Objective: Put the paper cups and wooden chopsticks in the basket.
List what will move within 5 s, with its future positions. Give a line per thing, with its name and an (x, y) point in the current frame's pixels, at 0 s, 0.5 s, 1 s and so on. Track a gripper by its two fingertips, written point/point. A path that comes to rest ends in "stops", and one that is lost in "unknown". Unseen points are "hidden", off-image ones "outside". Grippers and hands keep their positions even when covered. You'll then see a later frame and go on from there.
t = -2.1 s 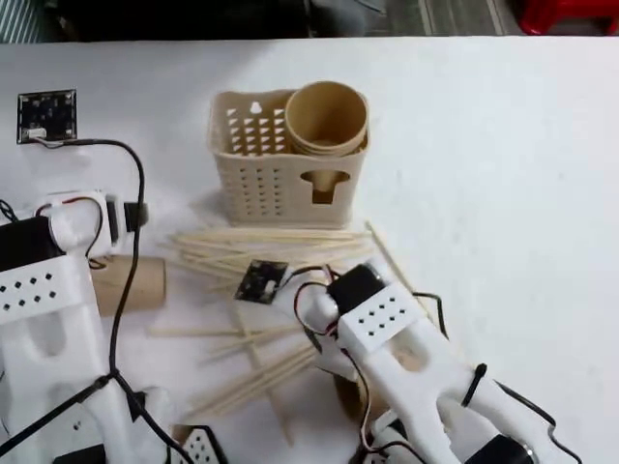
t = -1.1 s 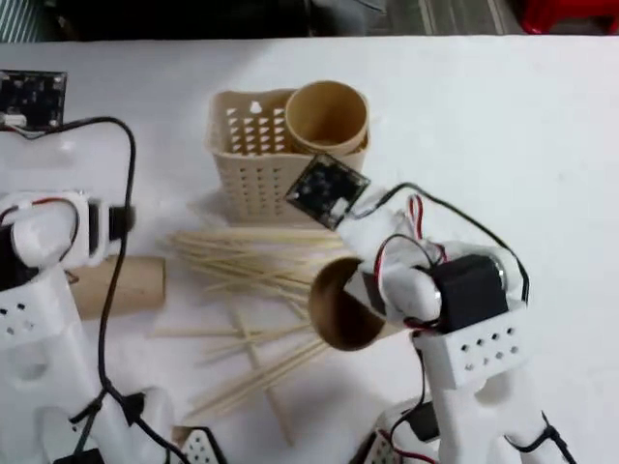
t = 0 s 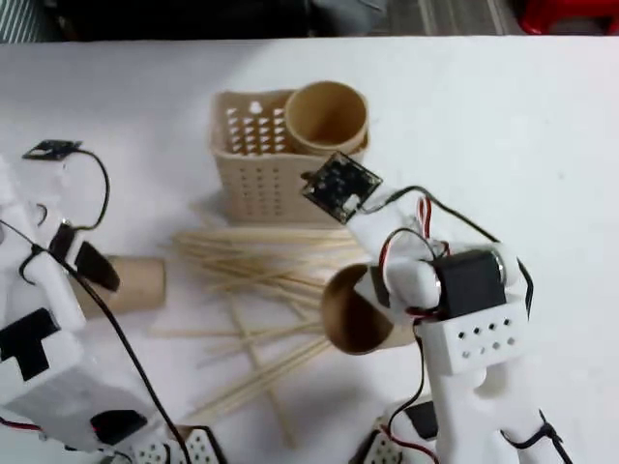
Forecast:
brown paper cup: (369, 308) (369, 308) (363, 287) (349, 236) (330, 145) (322, 103) (324, 116) (326, 123) stops
brown paper cup: (116, 285) (128, 281) (102, 231) (85, 200) (85, 202) (86, 201) (71, 159) (102, 82) (235, 48) (292, 85) (308, 91)
left gripper: (116, 287)/(68, 285) (101, 282)/(89, 278) (89, 244)/(77, 236) (80, 220)/(69, 210) (82, 221)/(71, 212) (84, 220)/(72, 211) (70, 182)/(57, 175) (100, 113)/(85, 108) (221, 85)/(208, 75) (276, 108)/(265, 97) (301, 98)/(289, 86)
right gripper: (373, 288)/(383, 279) (373, 288)/(383, 279) (375, 270)/(385, 261) (373, 213)/(384, 206) (368, 114)/(380, 112) (363, 80)/(376, 79) (373, 123)/(396, 120) (408, 185)/(445, 181) (431, 217)/(464, 217) (445, 222)/(478, 225) (445, 222)/(478, 225)

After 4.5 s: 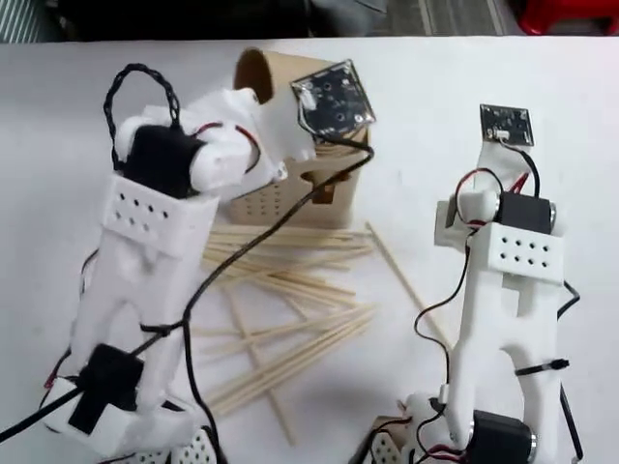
brown paper cup: (292, 85) (308, 91) (324, 97) (326, 113) (326, 114) (326, 113) (327, 109) (327, 107) (326, 110) (326, 113) (326, 115)
left gripper: (276, 108)/(265, 97) (301, 98)/(289, 86) (327, 87)/(313, 74) (297, 119)/(257, 89) (200, 174)/(149, 150) (160, 226)/(109, 215) (145, 257)/(97, 253) (146, 257)/(97, 254) (147, 258)/(99, 254) (149, 259)/(101, 255) (152, 262)/(104, 258)
right gripper: (445, 222)/(478, 225) (445, 222)/(478, 225) (445, 222)/(478, 225) (448, 221)/(481, 224) (430, 241)/(462, 232) (396, 237)/(426, 223) (373, 228)/(402, 212) (376, 234)/(404, 219) (386, 257)/(410, 245) (396, 280)/(415, 271) (407, 295)/(421, 288)

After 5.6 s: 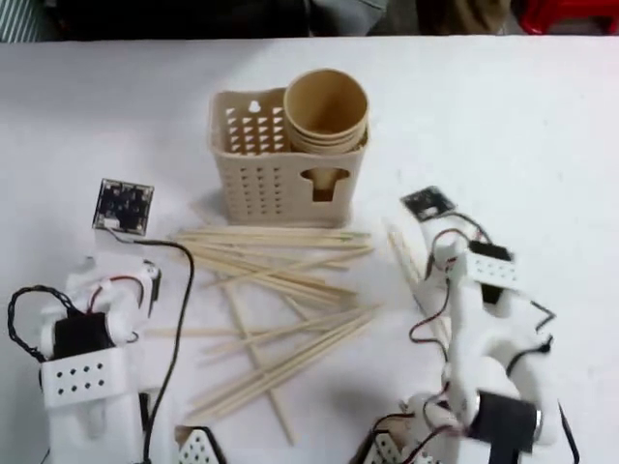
wooden chopstick: (424, 294) (440, 198) (353, 96) (240, 41) hidden (282, 126) stops
bundle of wooden chopsticks: (280, 367) (280, 367) (280, 367) (280, 367) (280, 367) (280, 367) (280, 367) (280, 367) (278, 352) (276, 334) (273, 315)
left gripper: (158, 271)/(110, 265) (160, 275)/(114, 269) (162, 278)/(117, 272) (162, 279)/(117, 273) (162, 279)/(117, 273) (158, 271)/(110, 265) (220, 301)/(190, 269) (286, 356)/(271, 312) (294, 353)/(284, 318) (289, 335)/(282, 312) (283, 317)/(279, 307)
right gripper: (421, 298)/(429, 295) (435, 222)/(444, 221) (348, 114)/(358, 113) (235, 44)/(247, 42) (235, 49)/(268, 38) (358, 145)/(370, 142) (443, 196)/(450, 196) (491, 206)/(498, 206) (499, 207)/(506, 207) stops

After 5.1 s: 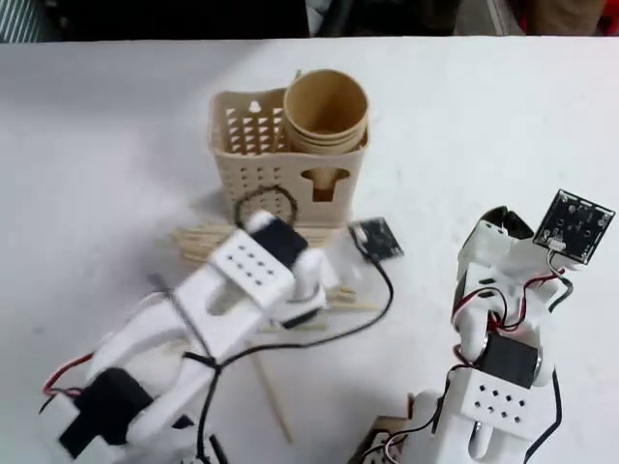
bundle of wooden chopsticks: (273, 311) (263, 222) (253, 82) (252, 38) (267, 106) (271, 130) stops
wooden chopstick: (255, 358) (255, 358) (257, 358) (257, 358) (257, 358) (257, 358) (257, 358) (257, 358) (256, 356) (254, 355) (241, 372)
left gripper: (282, 313)/(279, 305) (273, 222)/(266, 215) (259, 85)/(250, 77) (262, 24)/(250, 21) (286, 61)/(240, 51) (263, 118)/(212, 99) (270, 216)/(239, 177) (288, 325)/(280, 263) (291, 317)/(283, 265) (294, 309)/(286, 268) (290, 297)/(284, 270)

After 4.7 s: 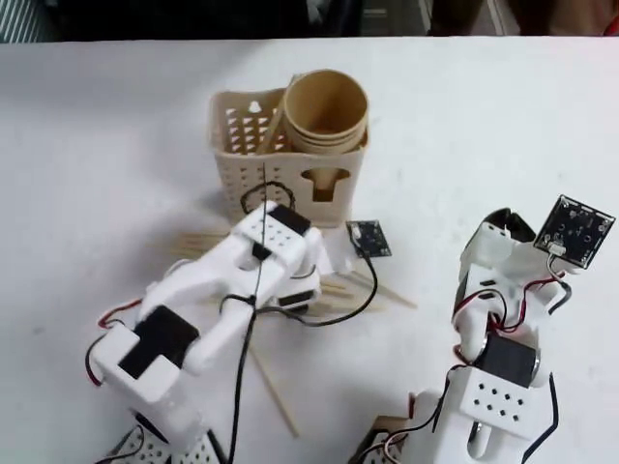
bundle of wooden chopsticks: (266, 276) (266, 276) (265, 268) (262, 203) (266, 85) hidden hidden hidden hidden (268, 123) (268, 123)
wooden chopstick: (253, 355) (232, 384) (215, 408) stops
left gripper: (295, 305)/(287, 269) (287, 292)/(282, 270) (278, 271)/(274, 263) (267, 205)/(261, 197) (269, 79)/(260, 73) (257, 29)/(248, 25) (257, 6)/(246, 2) (257, 41)/(227, 35) (257, 77)/(209, 67) (206, 119)/(163, 110) (109, 178)/(92, 174)
right gripper: (504, 209)/(511, 209) (504, 209)/(511, 209) (504, 209)/(511, 209) (504, 209)/(511, 209) (504, 209)/(511, 209) (504, 209)/(511, 209) (504, 209)/(511, 209) (502, 208)/(508, 208) (499, 208)/(506, 208) (483, 207)/(489, 207) (437, 208)/(456, 203)

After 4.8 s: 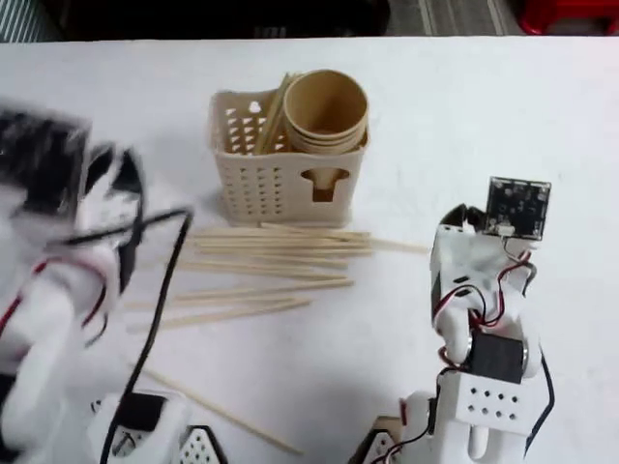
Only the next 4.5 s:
bundle of wooden chopsticks: (274, 246) (274, 246) (274, 246) (274, 246) (274, 246) (274, 246) (270, 249) (253, 233) (228, 202) (203, 171)
left gripper: (130, 149)/(110, 145) (77, 222)/(66, 218) (68, 253)/(57, 250) (64, 265)/(54, 263) stops
right gripper: (459, 205)/(466, 205) (403, 214)/(440, 201) (317, 292)/(348, 254) (262, 320)/(284, 268) (242, 305)/(257, 256) (232, 286)/(244, 244) (231, 268)/(238, 247) (225, 242)/(230, 232) (214, 211)/(221, 202) (203, 180)/(211, 172)

